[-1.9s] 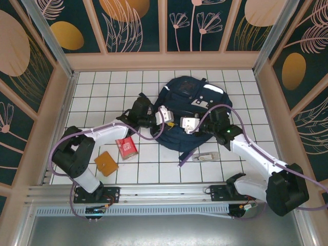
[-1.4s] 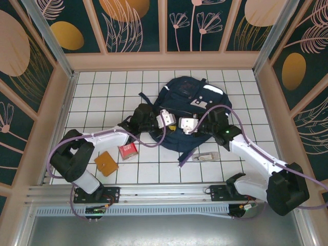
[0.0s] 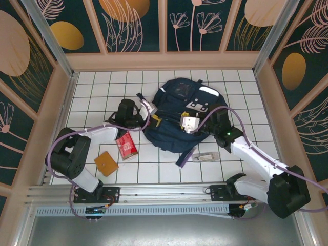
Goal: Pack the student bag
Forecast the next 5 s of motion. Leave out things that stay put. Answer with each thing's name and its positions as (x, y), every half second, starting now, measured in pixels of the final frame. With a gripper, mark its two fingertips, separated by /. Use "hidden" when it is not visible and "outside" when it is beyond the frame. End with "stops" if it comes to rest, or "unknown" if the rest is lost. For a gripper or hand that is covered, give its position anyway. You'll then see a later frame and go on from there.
robot's left gripper: (159, 120)/(159, 120) (163, 124)/(163, 124) (158, 117)/(162, 120) (163, 123)/(167, 125) (165, 128)/(168, 130) (165, 126)/(169, 127) (165, 127)/(168, 127) (169, 129)/(171, 130) (159, 127)/(159, 127) (160, 135)/(160, 135) (153, 127)/(158, 132)
robot's right gripper: (181, 124)/(182, 116) (169, 125)/(171, 118) (178, 117)/(178, 116) (175, 121)/(176, 120) (175, 121)/(175, 120) (172, 121)/(173, 120) (172, 122)/(172, 121) (172, 123)/(173, 122) (174, 122)/(174, 121) (174, 129)/(176, 119) (168, 136)/(169, 125)

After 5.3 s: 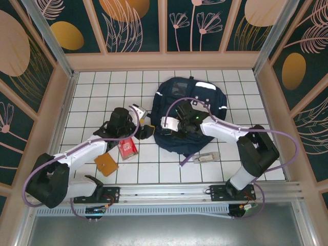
robot's left gripper: (144, 121)/(153, 127) (154, 117)/(161, 126) (160, 119)/(165, 128) (164, 125)/(164, 125) (168, 131)/(168, 131) (158, 126)/(158, 126) (158, 113)/(158, 113) (147, 104)/(153, 114) (170, 124)/(168, 138) (175, 126)/(173, 139) (177, 122)/(175, 136)
robot's right gripper: (173, 131)/(173, 131) (180, 110)/(180, 110) (179, 115)/(179, 115) (178, 119)/(178, 119) (170, 134)/(172, 122) (172, 129)/(172, 128) (176, 131)/(176, 130) (178, 120)/(192, 104) (209, 110)/(226, 116) (199, 118)/(216, 123) (204, 130)/(206, 130)

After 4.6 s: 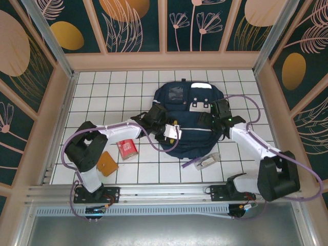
navy blue backpack: (189, 119) (183, 117) (178, 114) (177, 110) (178, 105) (179, 100) stops
red box: (126, 143) (126, 143) (126, 143) (126, 143) (126, 143) (126, 143) (126, 143) (126, 143) (129, 143) (137, 141) (167, 105)
robot's left gripper: (176, 126)/(173, 139) (177, 121)/(175, 135) (172, 119)/(171, 134) (168, 115)/(169, 117) (167, 104)/(167, 104) (156, 106)/(165, 113) (109, 137)/(121, 132) (114, 147)/(119, 144) (123, 140)/(123, 140) (130, 143)/(130, 143) (128, 109)/(138, 111)
robot's right gripper: (201, 120)/(216, 125) (203, 128)/(203, 128) (197, 114)/(197, 114) (195, 108)/(196, 110) (199, 108)/(207, 110) (168, 145)/(174, 137) (139, 135)/(145, 133) (130, 141)/(137, 140) (130, 140)/(137, 139) (137, 141)/(140, 141) (167, 105)/(168, 105)

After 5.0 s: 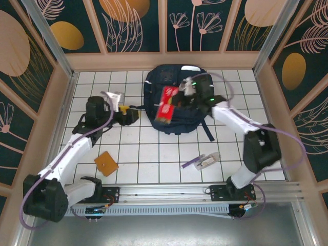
navy blue backpack: (178, 99) (178, 99) (179, 99) (180, 98) (185, 107) (187, 110) stops
red box: (167, 105) (204, 102) (226, 104) (203, 120) hidden hidden hidden hidden hidden hidden hidden
small orange notebook: (106, 163) (106, 163) (106, 163) (106, 163) (106, 163) (106, 163) (106, 163) (106, 163) (106, 163) (107, 163) (115, 158)
robot's left gripper: (129, 109)/(139, 111) (168, 101)/(175, 114) (170, 107)/(171, 111) (176, 96)/(176, 96) (185, 96)/(185, 96) (192, 94)/(192, 94) (182, 95)/(182, 95) (168, 114)/(173, 118) (113, 133)/(119, 128) (105, 163)/(105, 163) (118, 150)/(118, 150)
robot's right gripper: (169, 104)/(169, 104) (230, 96)/(231, 96) (230, 101)/(230, 101) (204, 120)/(204, 120) (193, 107)/(193, 107) (185, 94)/(185, 101) (195, 101)/(197, 112) (208, 115)/(216, 123) (147, 130)/(155, 129) (122, 147)/(127, 145) (122, 152)/(127, 150)

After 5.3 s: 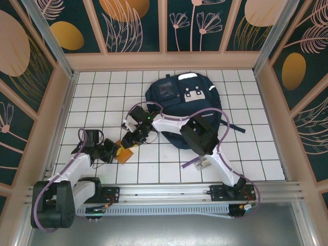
navy blue backpack: (184, 110) (184, 110) (184, 110) (184, 110) (184, 109) (185, 106) (188, 106) (194, 109) (197, 113) stops
small orange notebook: (121, 152) (125, 149) (147, 126) (187, 106) (231, 103) (222, 109) (206, 113) hidden hidden hidden hidden
robot's left gripper: (120, 149)/(120, 149) (117, 141)/(117, 141) (129, 122)/(132, 119) (170, 111)/(176, 115) (184, 121)/(186, 127) (184, 108)/(184, 108) (192, 87)/(192, 87) (202, 94)/(202, 94) (199, 93)/(199, 93) (196, 99)/(196, 99) (189, 90)/(198, 98)
robot's right gripper: (124, 149)/(129, 148) (128, 148)/(128, 148) (151, 122)/(151, 122) (200, 103)/(200, 103) (239, 105)/(239, 105) (227, 116)/(227, 116) (212, 118)/(212, 118) (200, 105)/(200, 105) (195, 100)/(196, 108) (216, 106)/(220, 115) (231, 108)/(239, 114)

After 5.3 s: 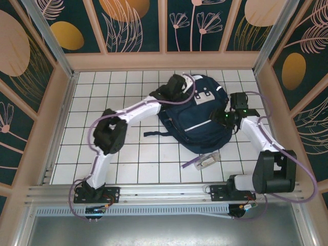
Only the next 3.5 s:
navy blue backpack: (196, 114) (186, 112) (164, 110) (159, 111) (162, 112) (165, 115) stops
robot's left gripper: (179, 85)/(189, 92) (157, 115)/(164, 119) (155, 132)/(162, 139) (141, 124)/(144, 137) (150, 126)/(150, 126) (152, 132)/(152, 132) (155, 132)/(155, 132) (156, 133)/(156, 133)
robot's right gripper: (212, 118)/(219, 121) (200, 116)/(205, 118) (175, 95)/(180, 98) (178, 103)/(184, 105) (175, 128)/(181, 129) (163, 126)/(169, 128) (164, 128)/(168, 129) (167, 129)/(170, 129)

